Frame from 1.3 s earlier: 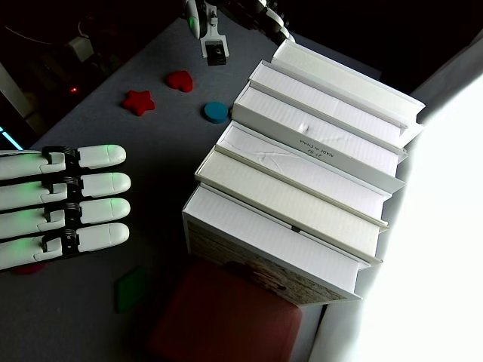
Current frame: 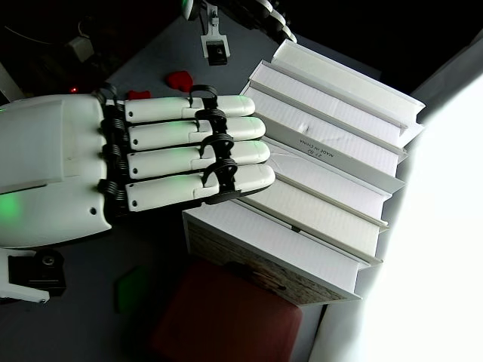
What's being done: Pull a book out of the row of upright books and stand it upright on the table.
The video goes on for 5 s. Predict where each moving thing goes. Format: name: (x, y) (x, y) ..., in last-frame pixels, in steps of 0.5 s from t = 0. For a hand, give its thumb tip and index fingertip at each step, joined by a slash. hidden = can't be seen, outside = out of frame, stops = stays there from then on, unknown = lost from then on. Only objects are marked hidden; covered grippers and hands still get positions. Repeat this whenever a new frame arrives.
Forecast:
white book with dark cover: (293, 189) (290, 186) (276, 176) (243, 159) (210, 147) (198, 143) (197, 143) (201, 143) (201, 143) (182, 141) (155, 131)
left robot hand: (117, 196)/(275, 176) (131, 180)/(282, 163) (101, 164)/(252, 139) (56, 154)/(197, 116) (33, 146)/(161, 103) (44, 135)/(150, 92) (96, 135)/(183, 56) (125, 157)/(221, 56) (131, 151)/(213, 68) (124, 143)/(185, 75) (94, 130)/(141, 69)
right robot hand: (188, 20)/(296, 41) (188, 23)/(293, 42) (188, 20)/(294, 41) (189, 18)/(295, 40) (190, 21)/(295, 40) (191, 23)/(295, 40) (191, 24)/(291, 41) (192, 27)/(286, 43) stops

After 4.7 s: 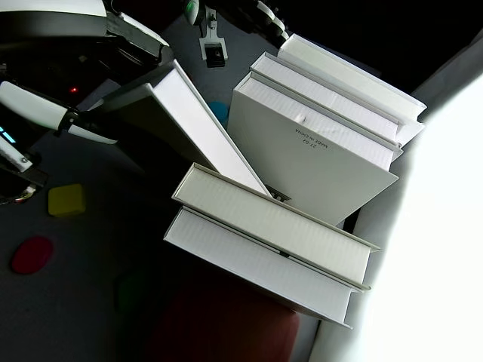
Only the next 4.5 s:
white book with dark cover: (171, 140) (144, 125) (118, 121) (117, 116) (134, 118) (141, 118) (145, 119) (146, 119) (157, 117) (158, 113)
left robot hand: (118, 141)/(171, 76) (78, 123)/(121, 64) (52, 111)/(91, 61) (55, 99)/(97, 57) (89, 98)/(142, 64) (98, 95)/(167, 57) (103, 104)/(183, 69) (91, 109)/(204, 49) (58, 106)/(204, 38) (32, 159)/(169, 124)

